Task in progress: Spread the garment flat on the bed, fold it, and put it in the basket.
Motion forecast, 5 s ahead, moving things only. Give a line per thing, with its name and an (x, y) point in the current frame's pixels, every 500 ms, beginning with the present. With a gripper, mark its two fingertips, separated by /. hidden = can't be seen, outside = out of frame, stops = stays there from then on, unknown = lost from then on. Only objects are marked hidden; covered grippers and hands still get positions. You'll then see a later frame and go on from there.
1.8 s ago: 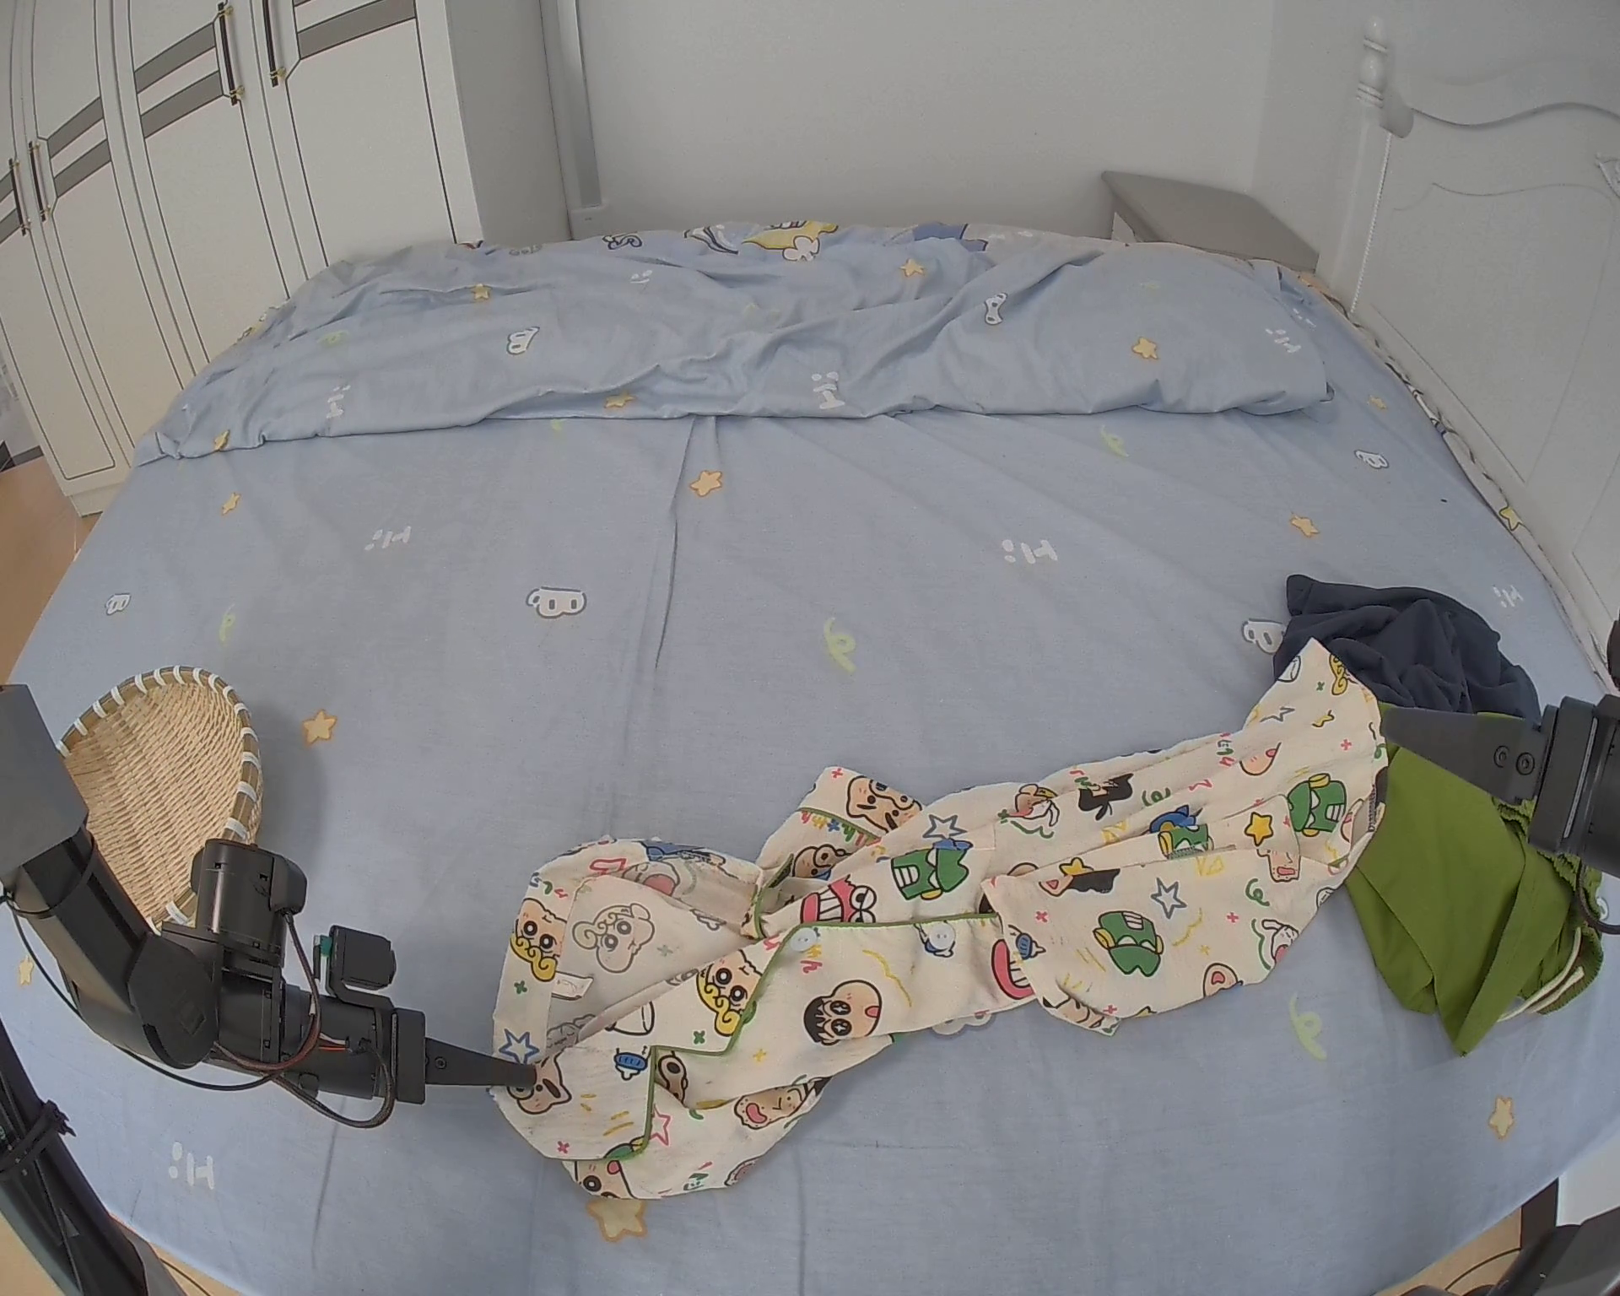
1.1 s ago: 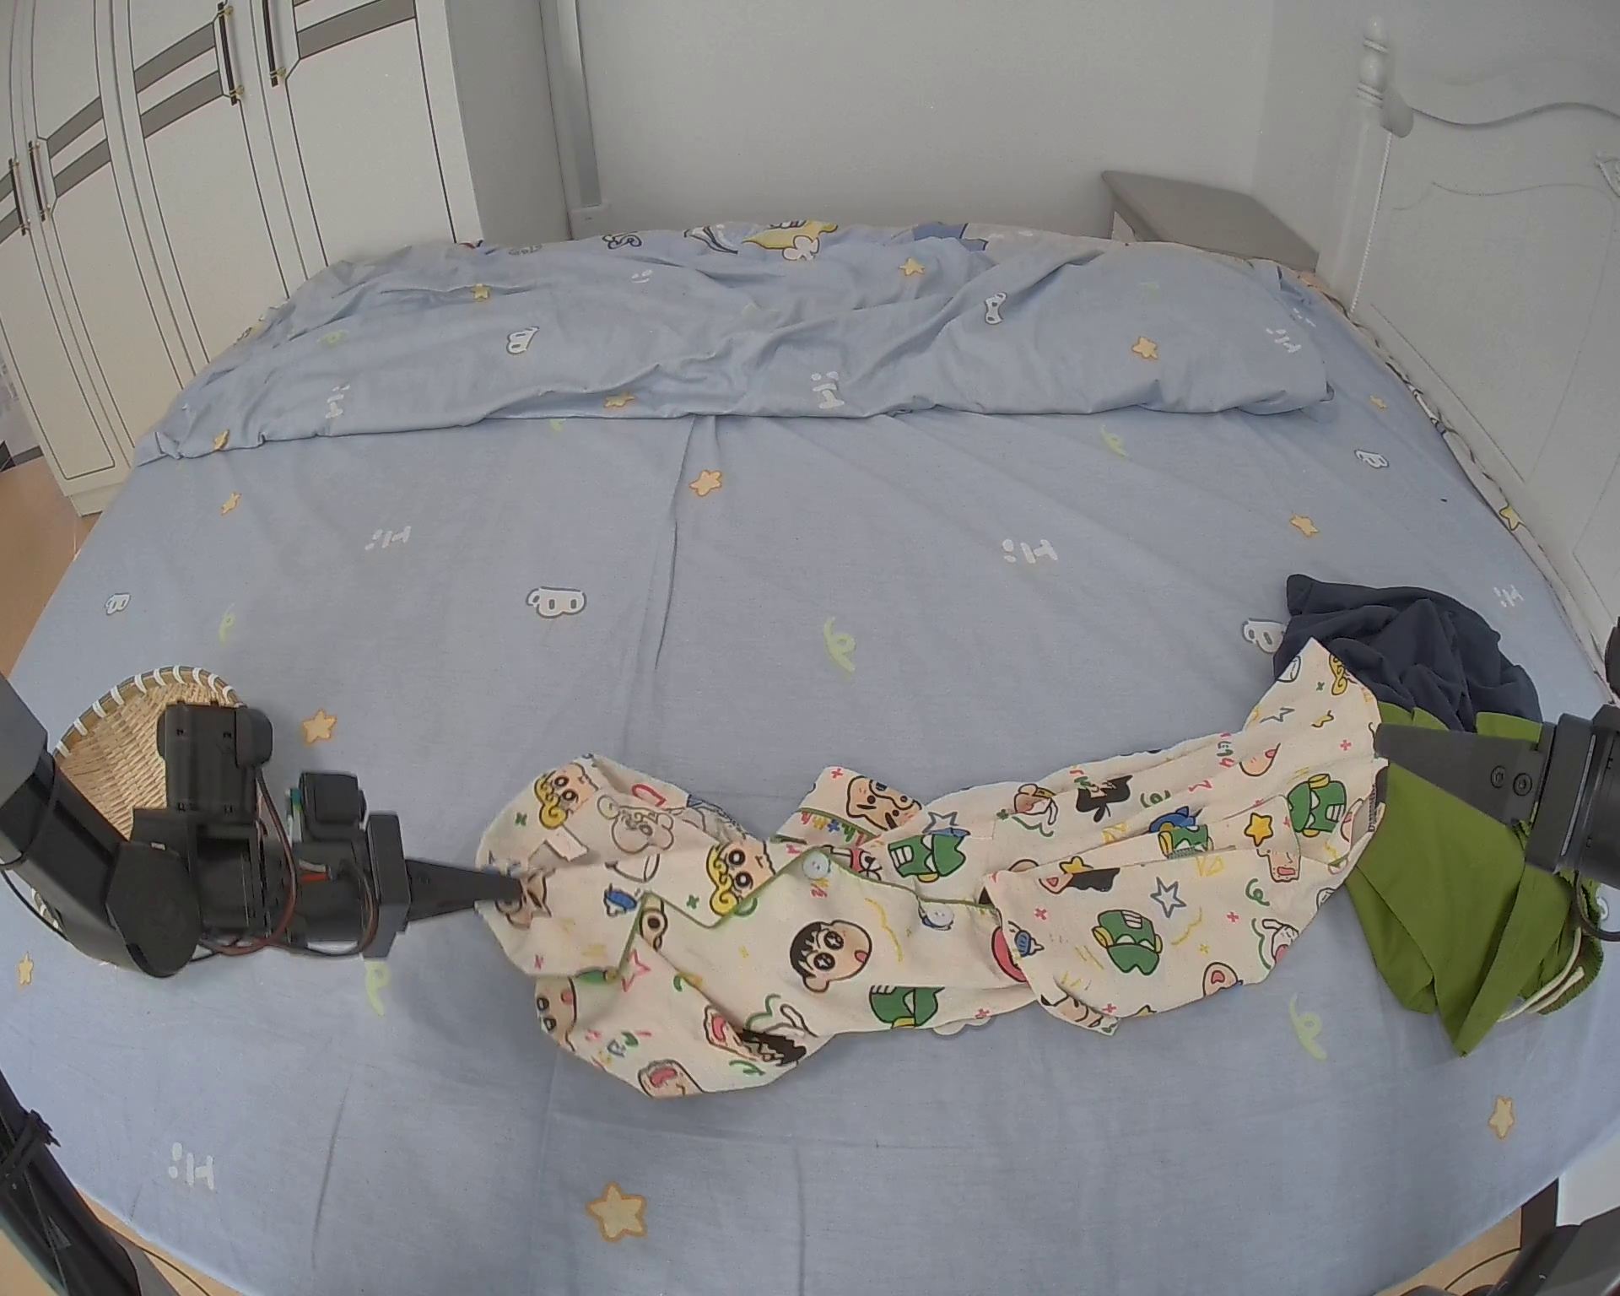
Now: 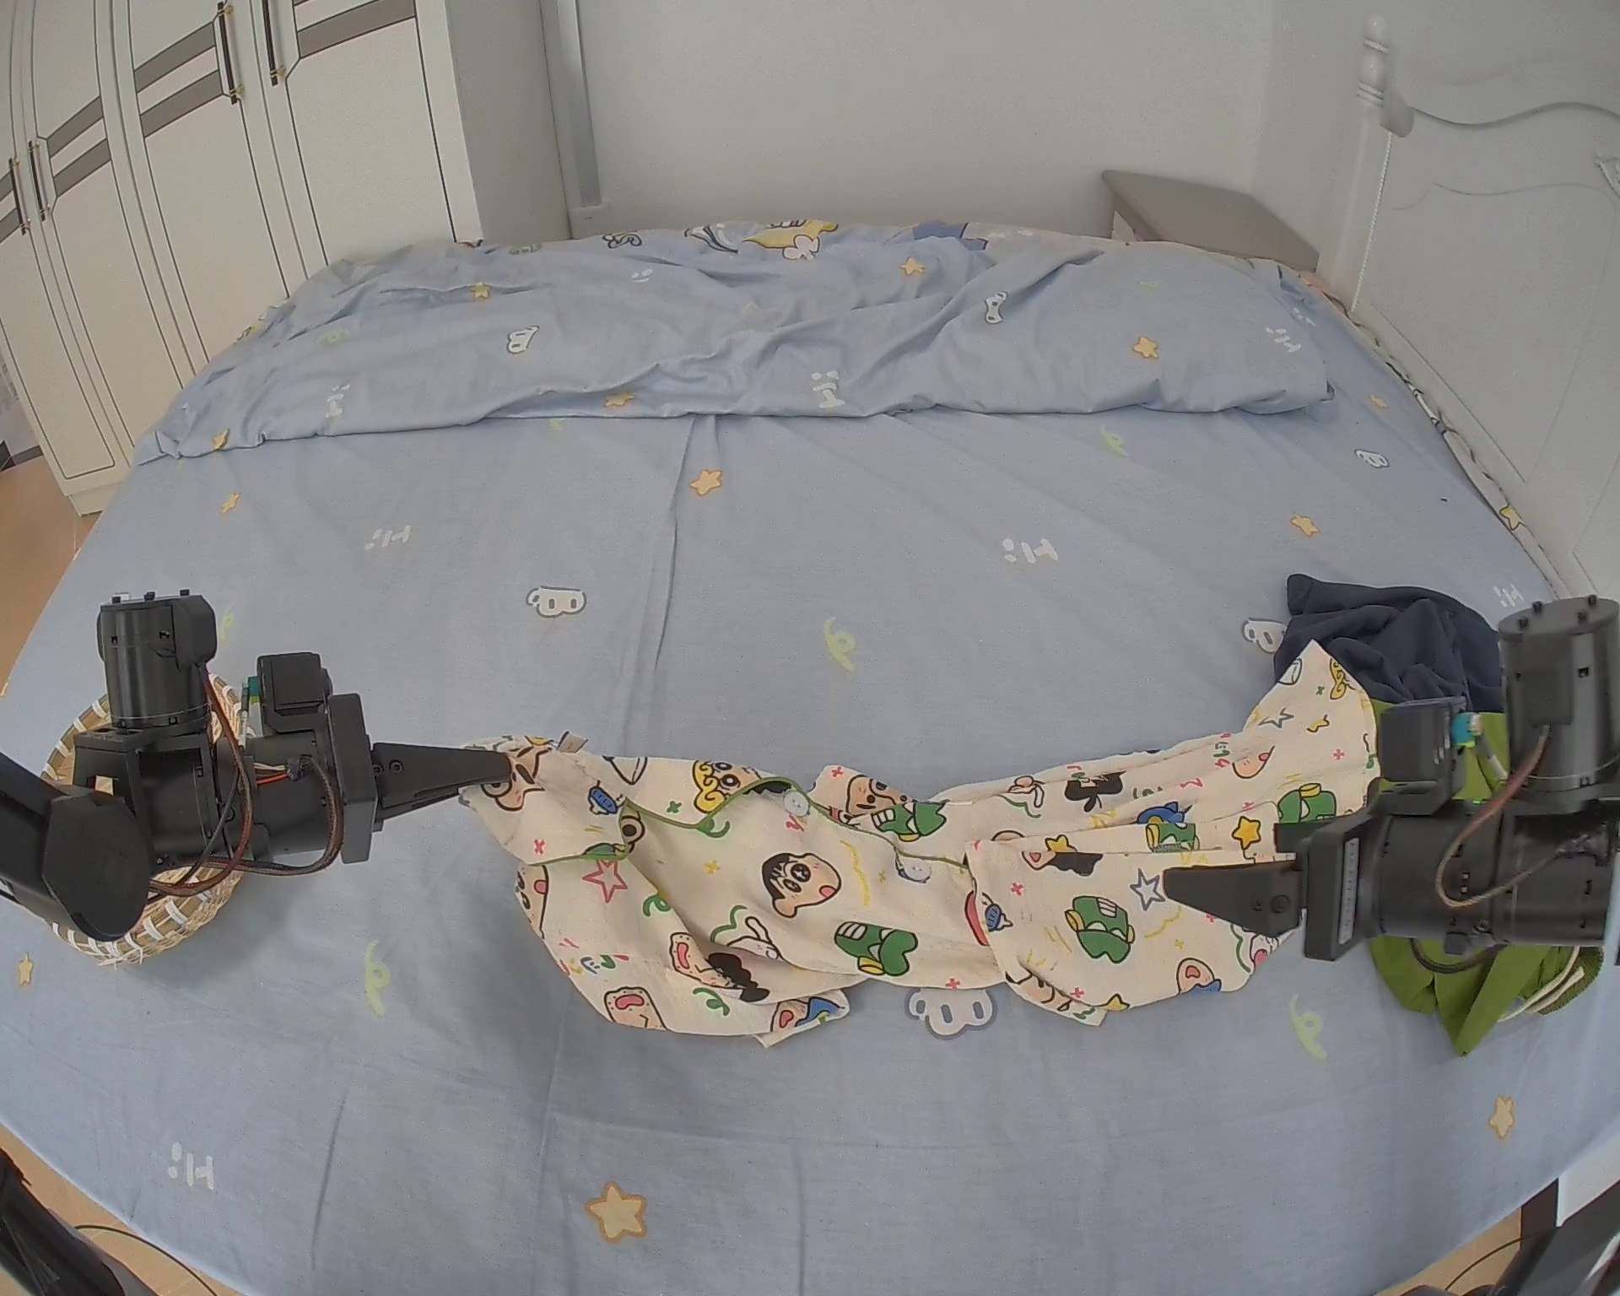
cream cartoon-print pajama shirt: (926, 876) (926, 876) (926, 876) (926, 873) (921, 871) (906, 861) (917, 885) (928, 909) (936, 935) (934, 962) (931, 986)
robot's left gripper: (495, 761)/(497, 757) (497, 767)/(499, 763) (496, 768)/(498, 764) (495, 768)/(497, 764) (475, 756)/(477, 752) (427, 758)/(429, 752) (388, 732)/(390, 726) (358, 724)/(361, 718) (359, 832)/(361, 829) (364, 869)/(371, 863) (333, 878)/(382, 845)
robot's right gripper: (1163, 880)/(1270, 832) (977, 900)/(1095, 852) (930, 920)/(1057, 867) (983, 884)/(998, 878) (1038, 844)/(1045, 842) (1212, 879)/(1218, 879) (1350, 981)/(1354, 980) (1390, 1048)/(1395, 1047) (1374, 1170)/(1378, 1168) (1358, 1207)/(1376, 1202) (1346, 1182)/(1413, 1162)

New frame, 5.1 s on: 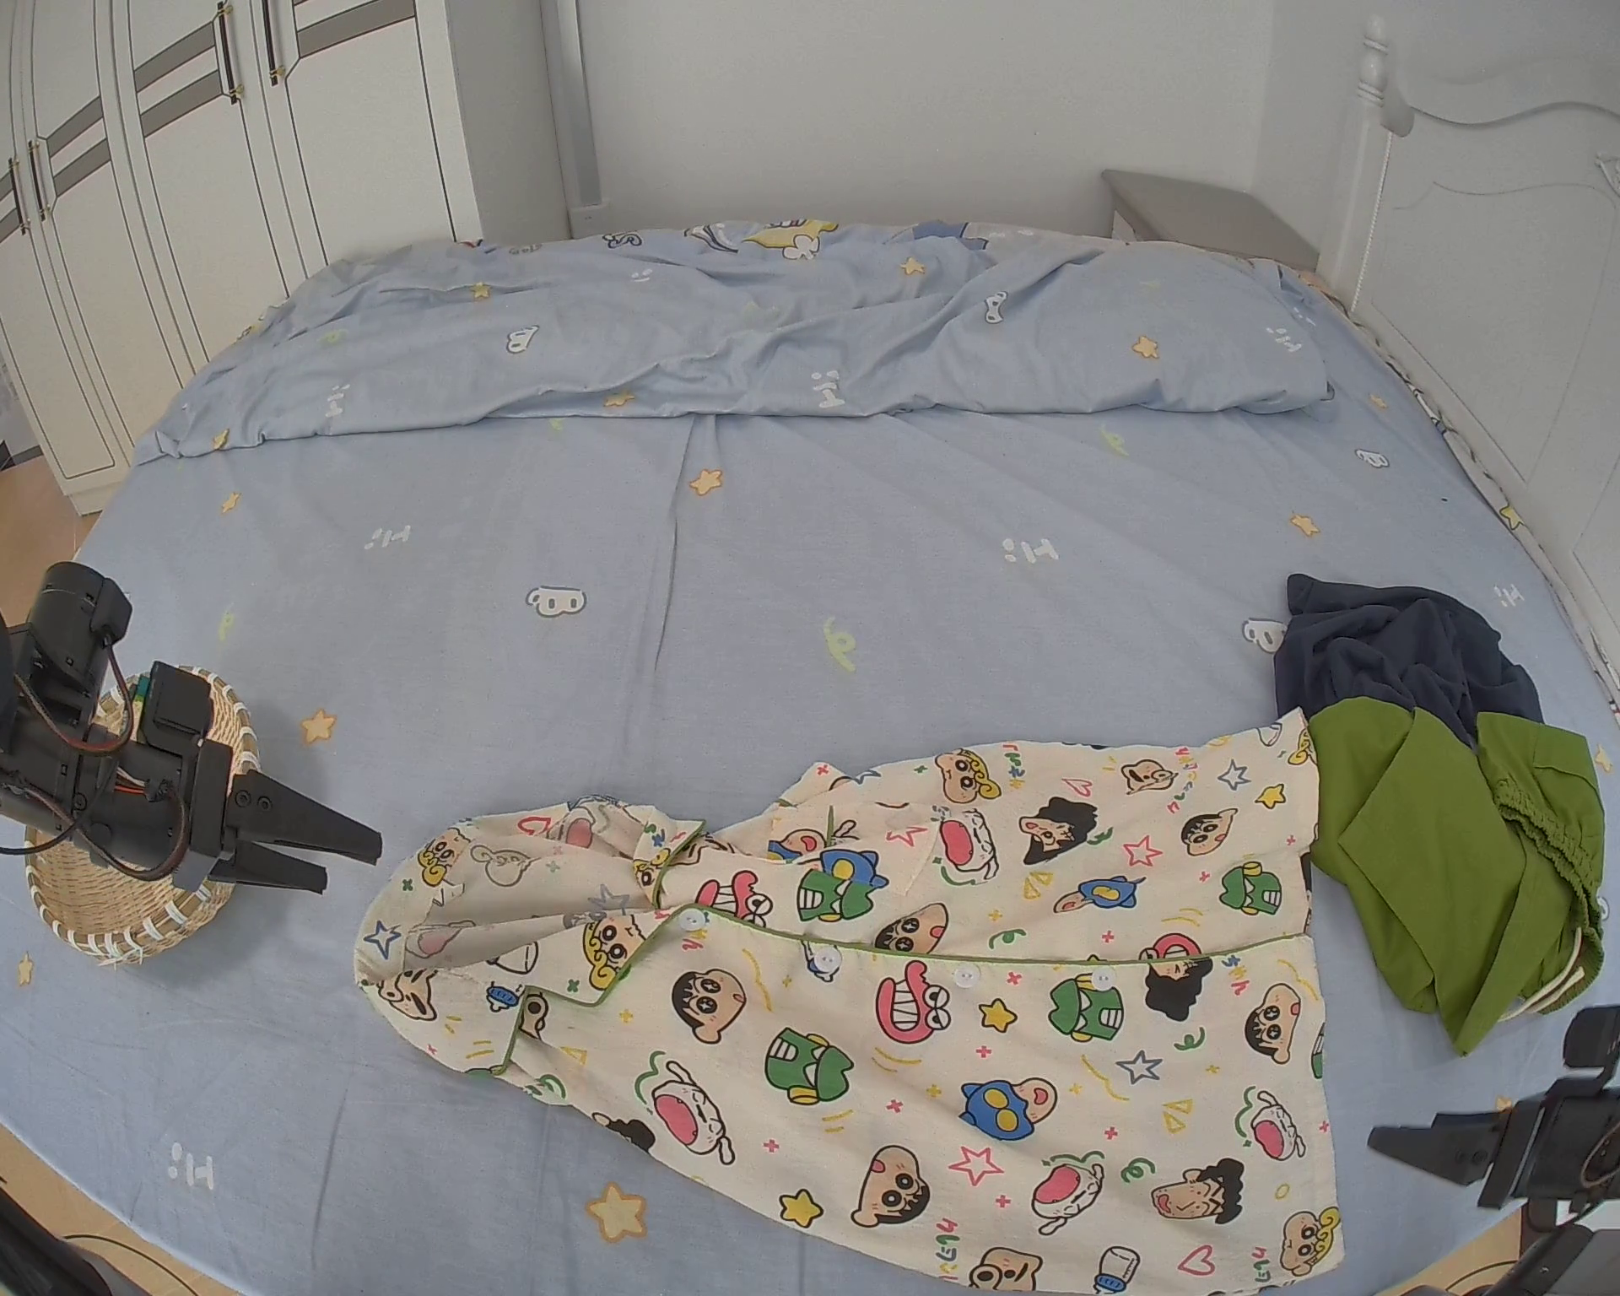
robot's left gripper: (320, 867)/(368, 835) (284, 838)/(331, 811) (300, 883)/(369, 862) (357, 920)/(428, 901) (357, 930)/(427, 914) (401, 1097)/(475, 1123) (450, 1086)/(532, 1085) (517, 1145)/(608, 1143) (526, 1107)/(628, 1090) (543, 1050)/(637, 1017) (568, 988)/(658, 940)
robot's right gripper: (1366, 1141)/(1429, 1122) (1481, 857)/(1515, 869) (1509, 601)/(1535, 648) (1512, 631)/(1537, 669) (1507, 642)/(1533, 678) (1512, 638)/(1536, 675) (1504, 650)/(1530, 683) (1492, 669)/(1519, 693) (1482, 681)/(1511, 701) (1478, 687)/(1509, 706) (1471, 696)/(1502, 712)

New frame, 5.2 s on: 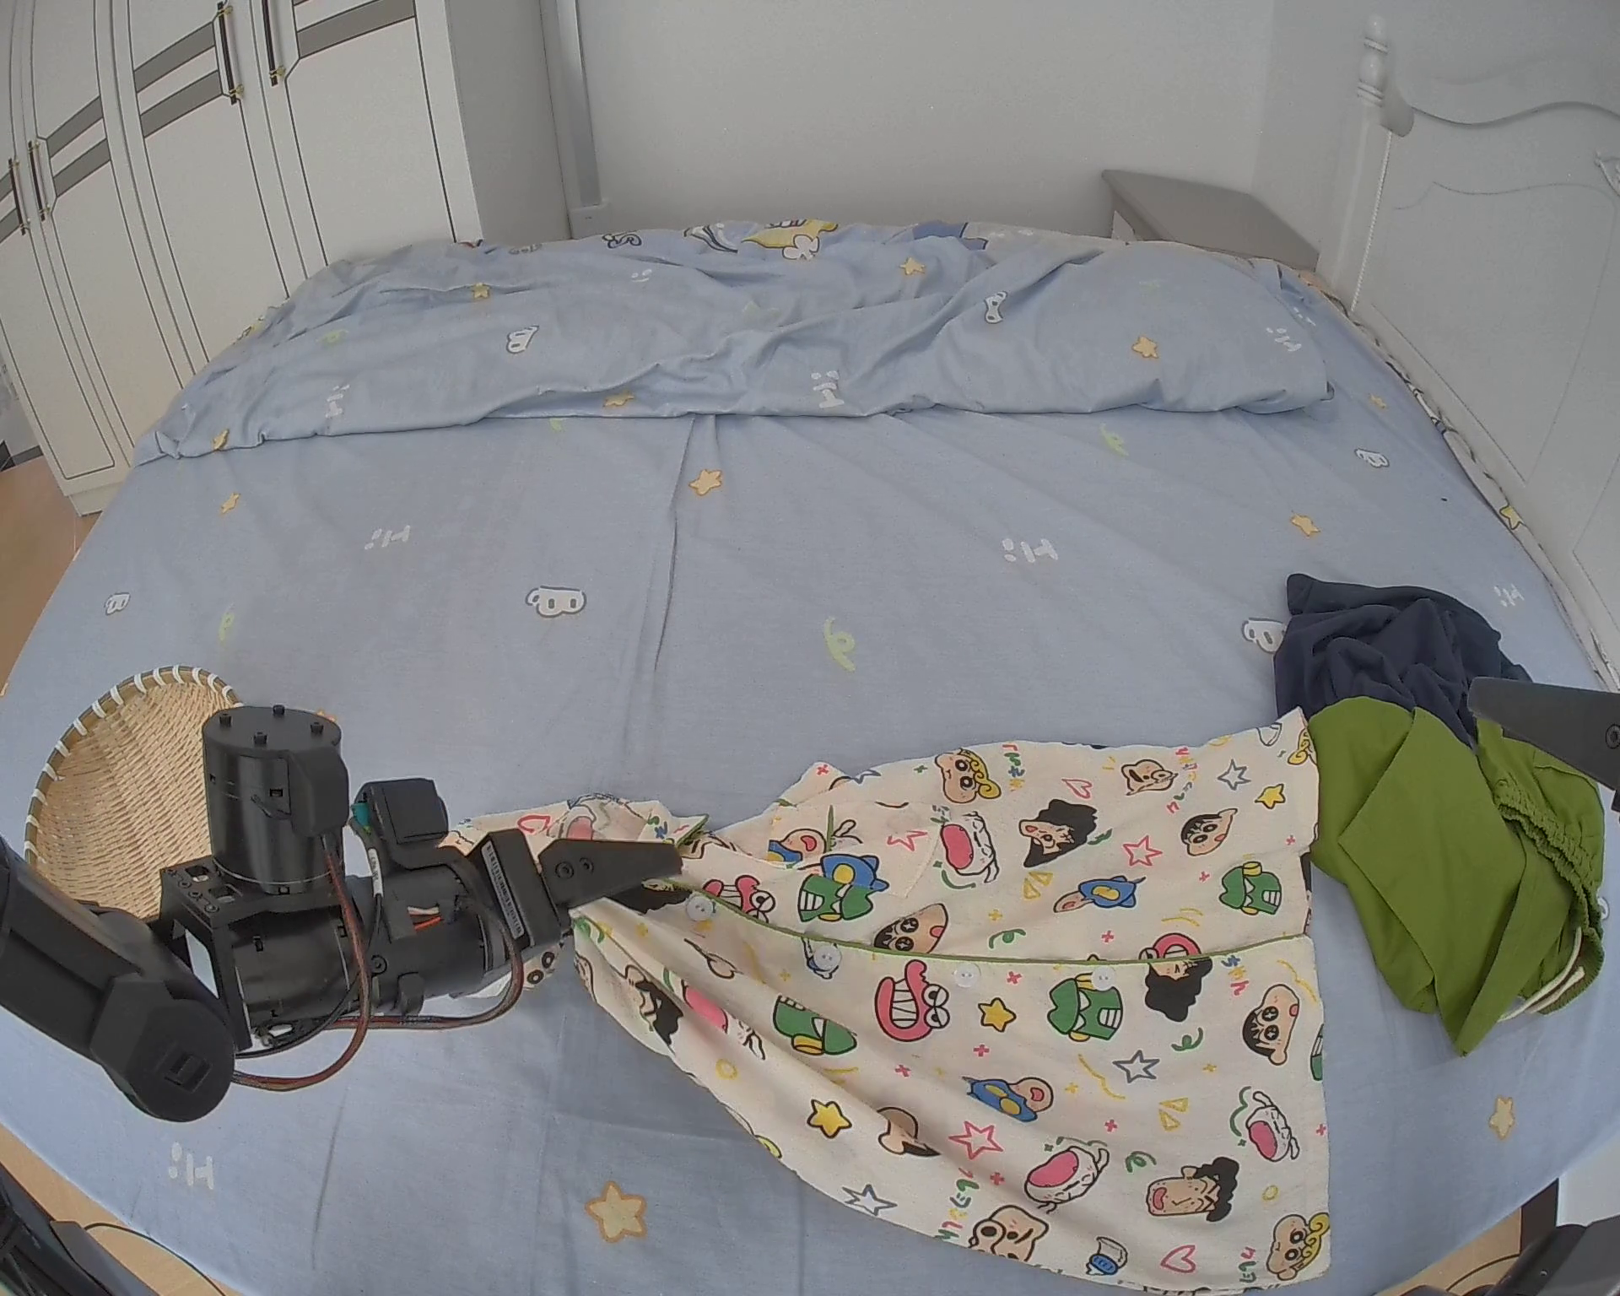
cream cartoon-print pajama shirt: (957, 967) (982, 942) (982, 939) (976, 933) (969, 938) stops
robot's left gripper: (575, 909)/(664, 851) (633, 747)/(713, 668) (640, 753)/(725, 685) (635, 692)/(707, 612) (631, 751)/(716, 692) (561, 892)/(655, 856) (595, 1009)/(692, 1012) (647, 943)/(731, 936) (623, 990)/(702, 969) (602, 932)/(677, 894) (612, 895)/(685, 855)
robot's right gripper: (1471, 696)/(1502, 712) (1471, 697)/(1503, 711) (1453, 715)/(1490, 726) stops

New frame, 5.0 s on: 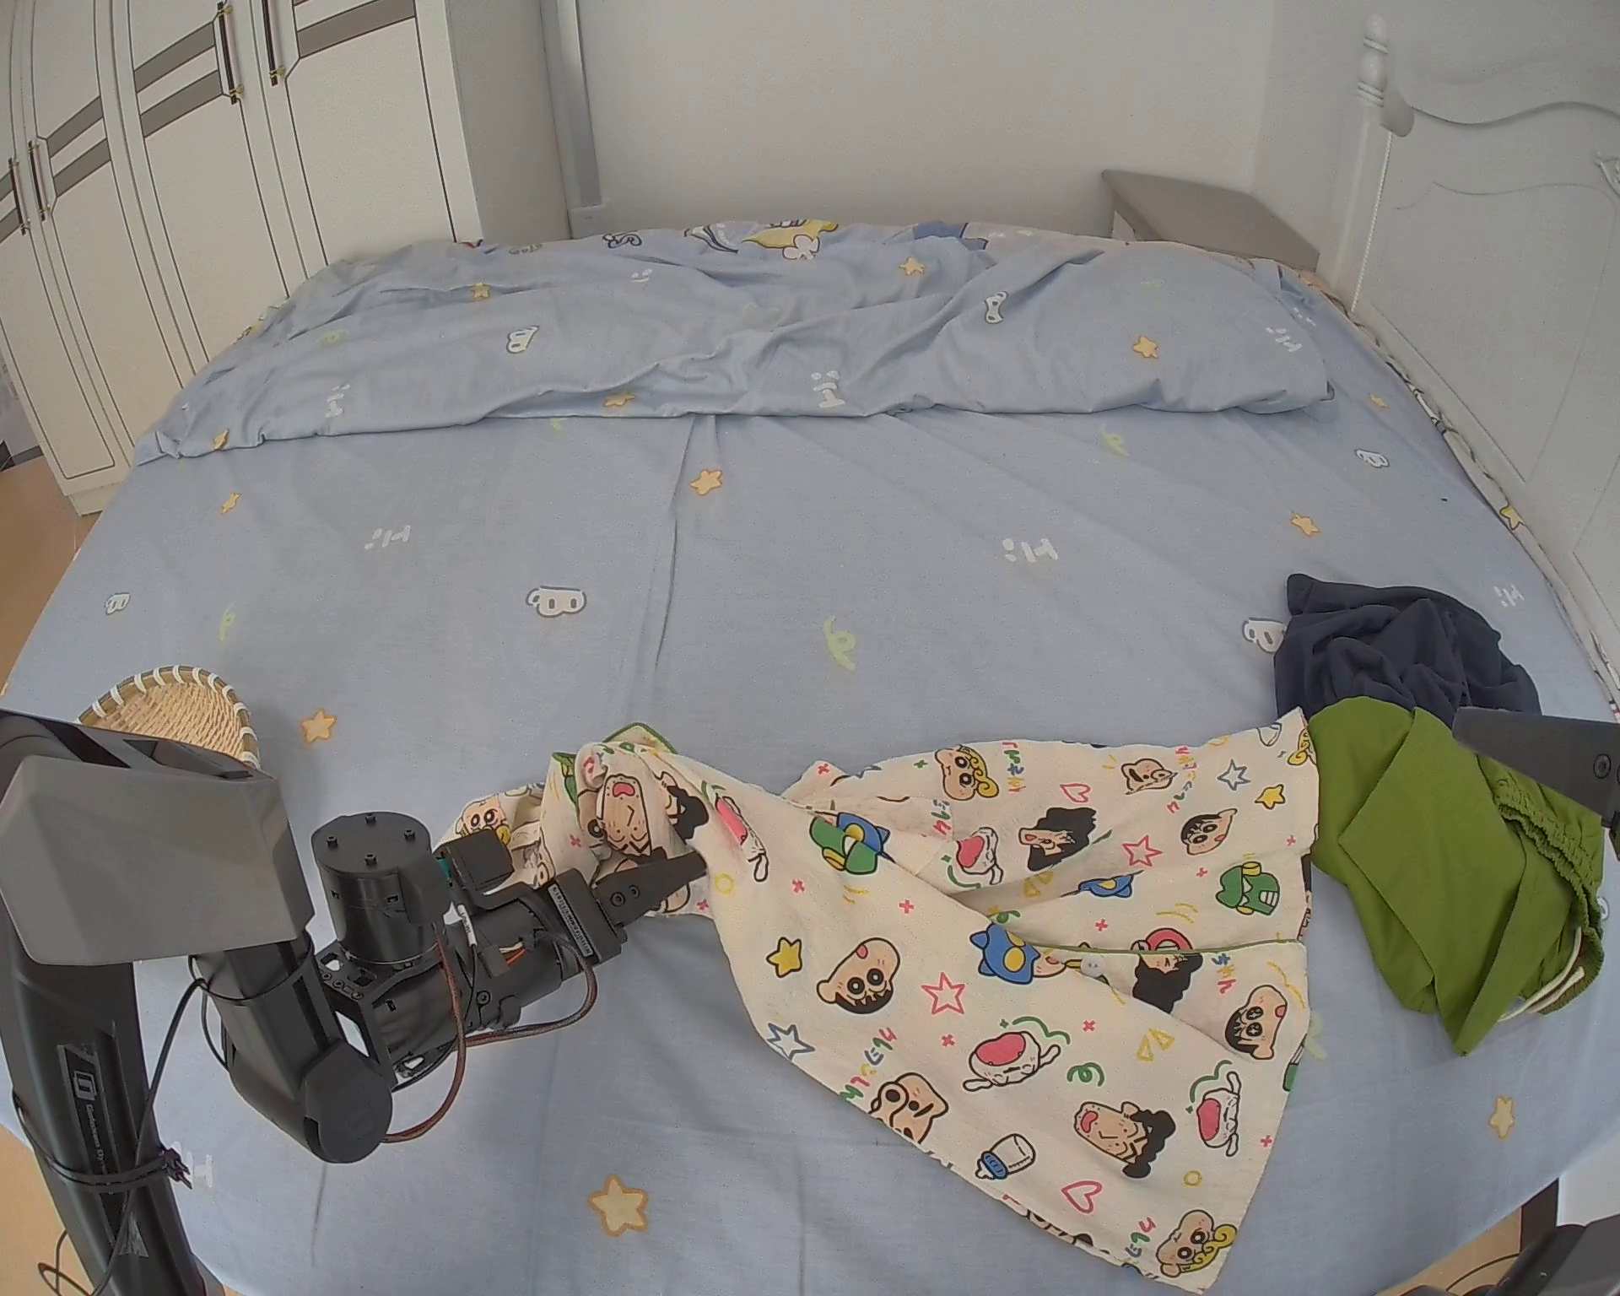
cream cartoon-print pajama shirt: (964, 942) (964, 939) (961, 943) (953, 948) (926, 962) (905, 976) (889, 988) (880, 994) stops
robot's left gripper: (612, 895)/(685, 855) (615, 879)/(688, 839) (636, 875)/(645, 871) (620, 898)/(625, 896) (588, 1012)/(593, 1010) (560, 1122)/(566, 1122) (508, 1143)/(515, 1143) (490, 1176)/(497, 1178) (429, 1212)/(530, 1249) (413, 1226)/(513, 1269) (422, 1184)/(501, 1215)

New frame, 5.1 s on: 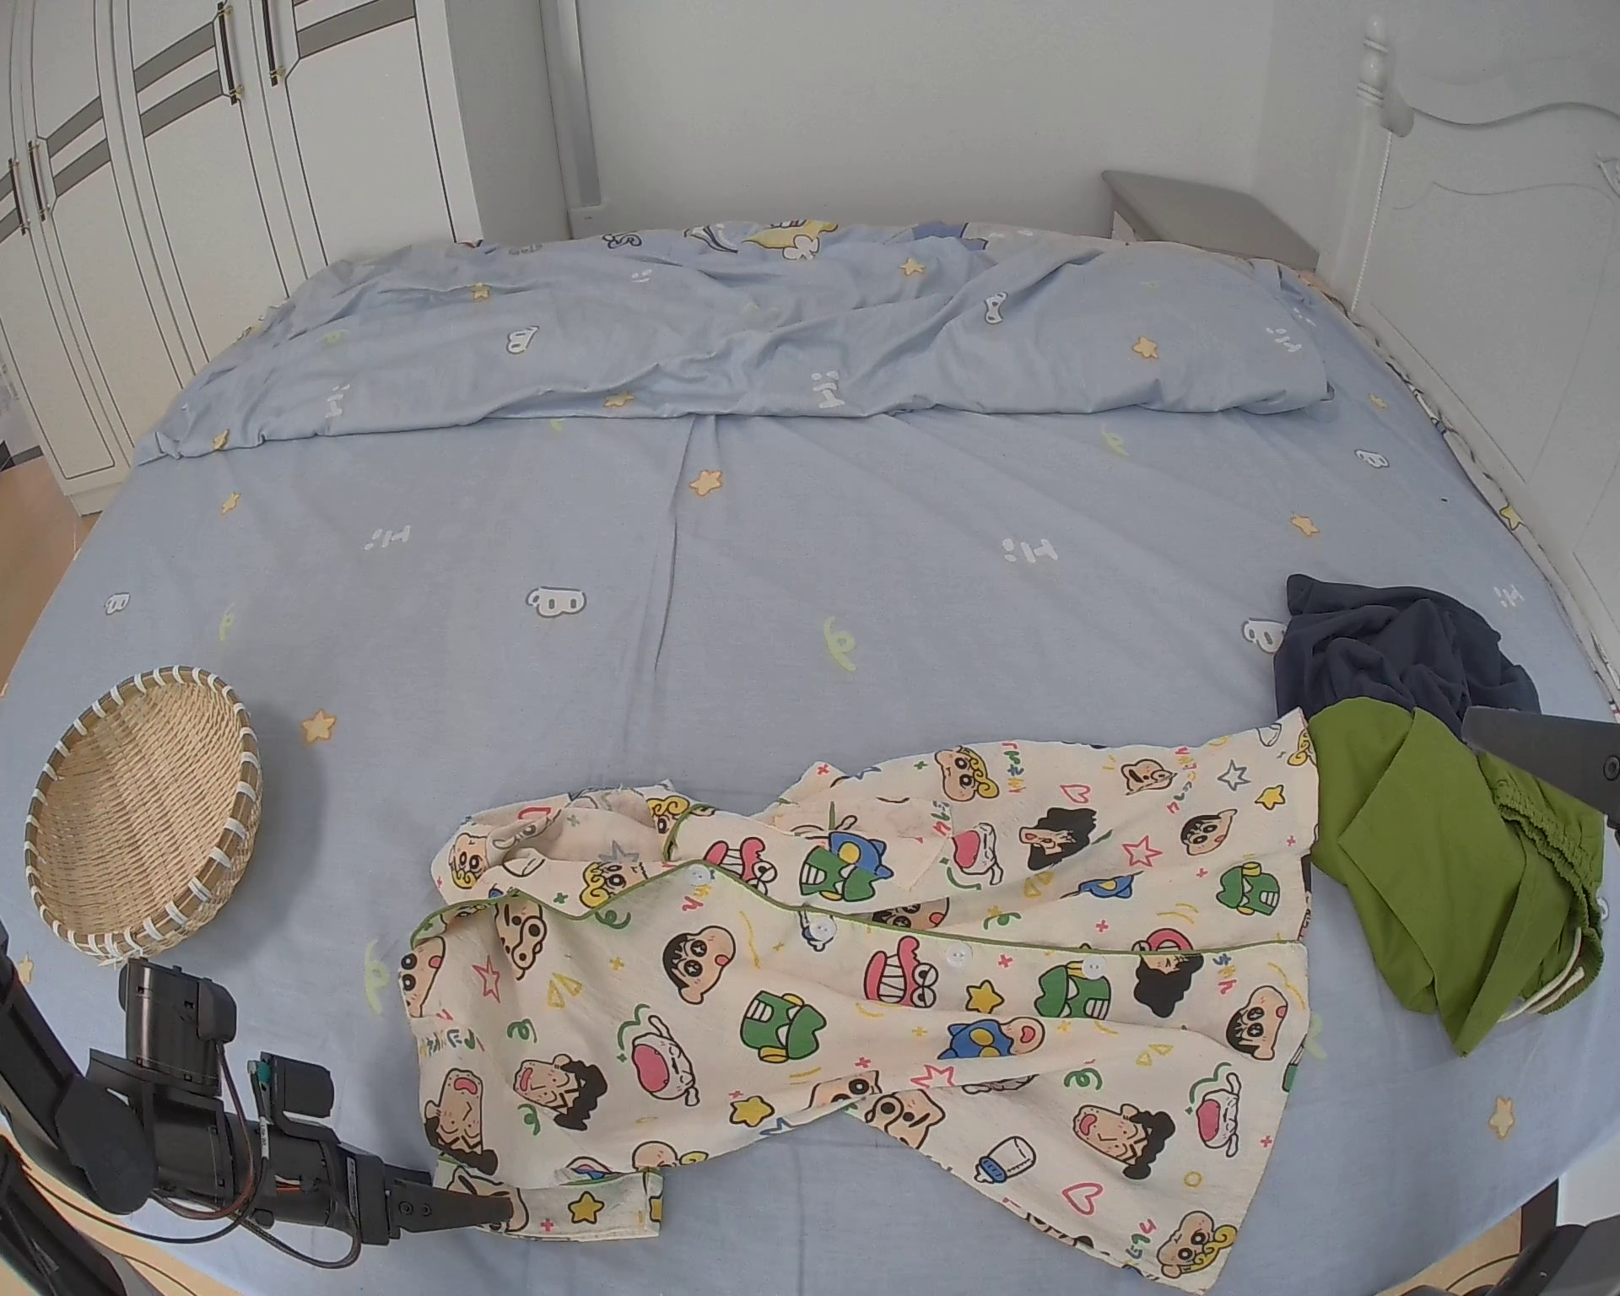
robot's left gripper: (423, 1173)/(500, 1202) (446, 1182)/(478, 1192) (454, 1212)/(458, 1214) outside outside outside outside outside (449, 1294)/outside outside outside
robot's right gripper: (1466, 724)/(1496, 729) (1466, 725)/(1496, 729) (1467, 724)/(1496, 728) (1427, 928)/(1468, 905) (1314, 1217)/(1369, 1171) outside/(1280, 1249) outside/(1241, 1273) outside/(1196, 1266) outside/(1177, 1282) (1177, 1294)/(1181, 1292) outside

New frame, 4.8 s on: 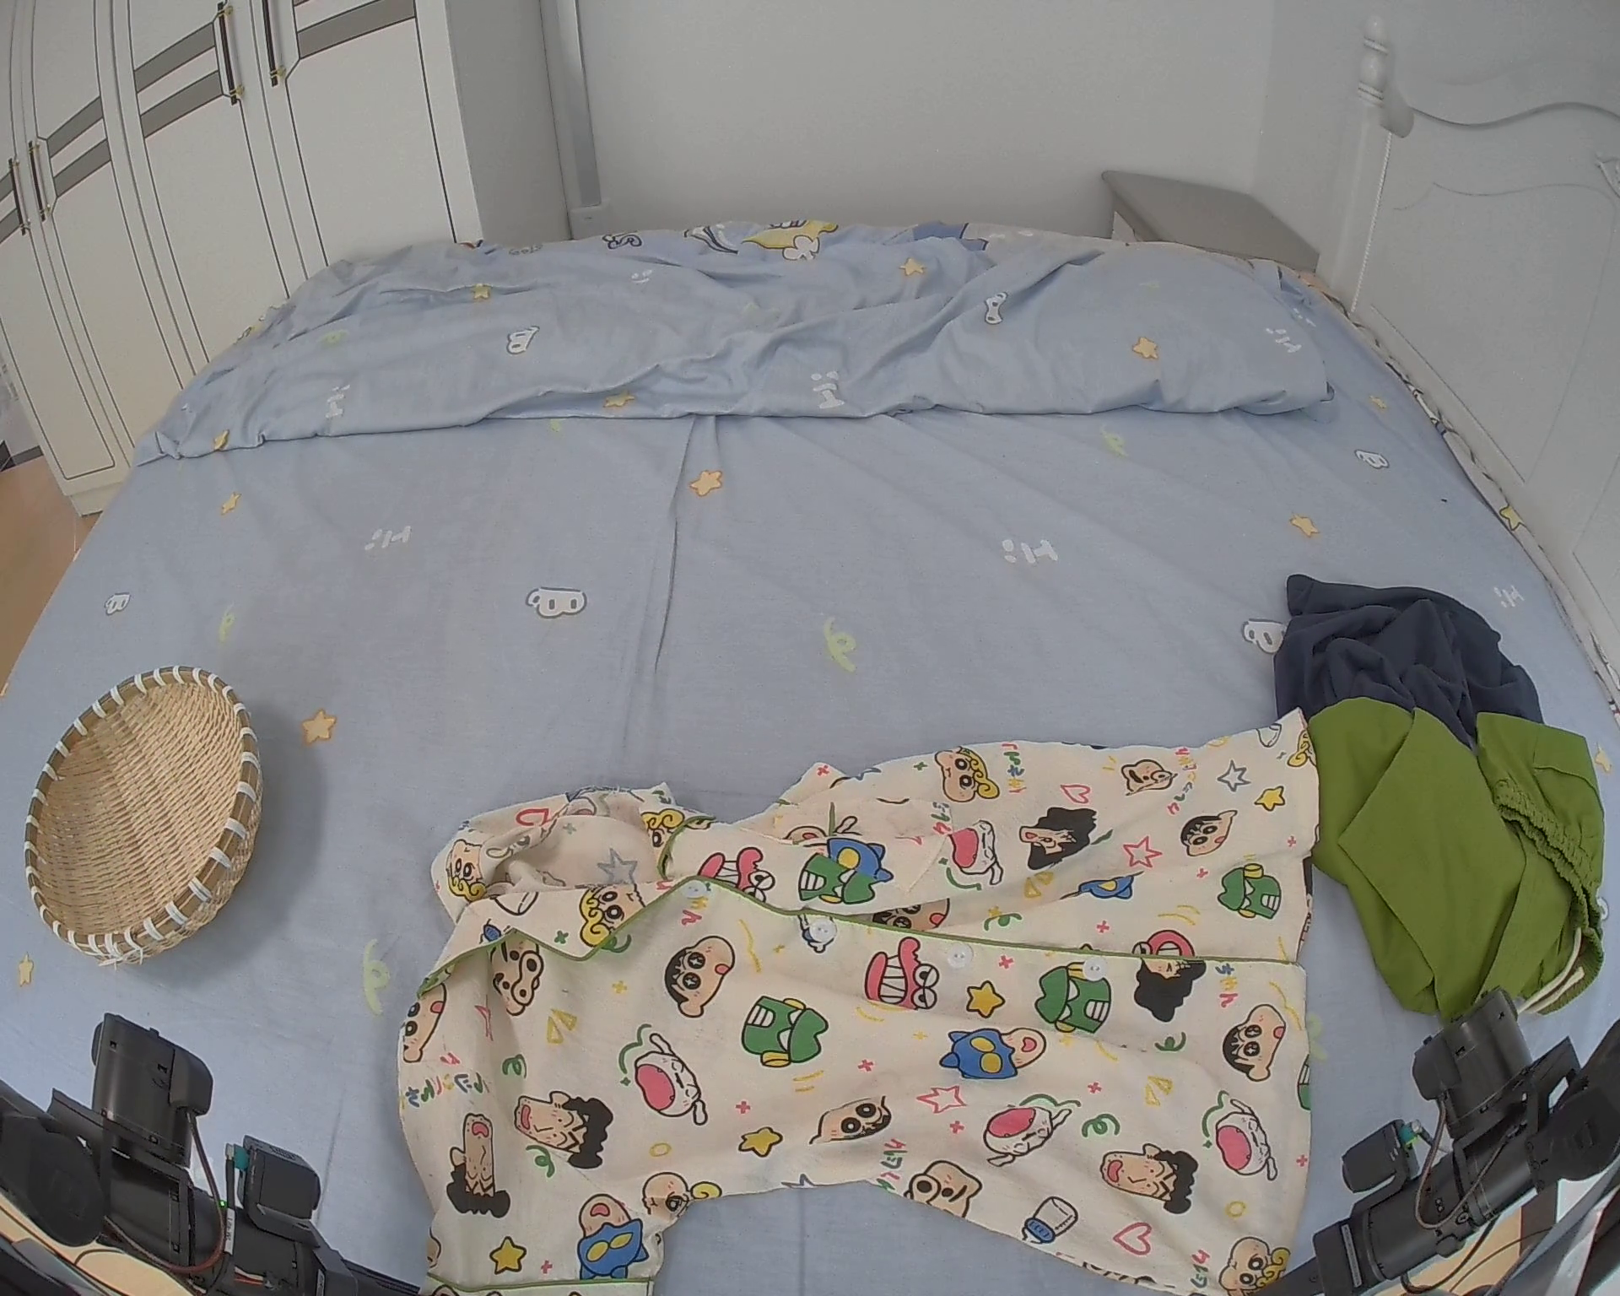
robot's left gripper: outside outside outside outside outside outside outside (425, 1289)/outside (362, 1199)/(442, 1249) (327, 895)/(402, 885) (360, 851)/(431, 810)
robot's right gripper: outside (1280, 1266)/(1284, 1265) (1313, 1230)/(1317, 1230) (1334, 1218)/(1338, 1218) (1348, 1205)/(1352, 1205) (1346, 1206)/(1349, 1207) (1338, 1215)/(1345, 1217) (1300, 1229)/(1362, 1228) (1331, 1211)/(1388, 1194) (1471, 867)/(1501, 851) (1489, 702)/(1504, 722)

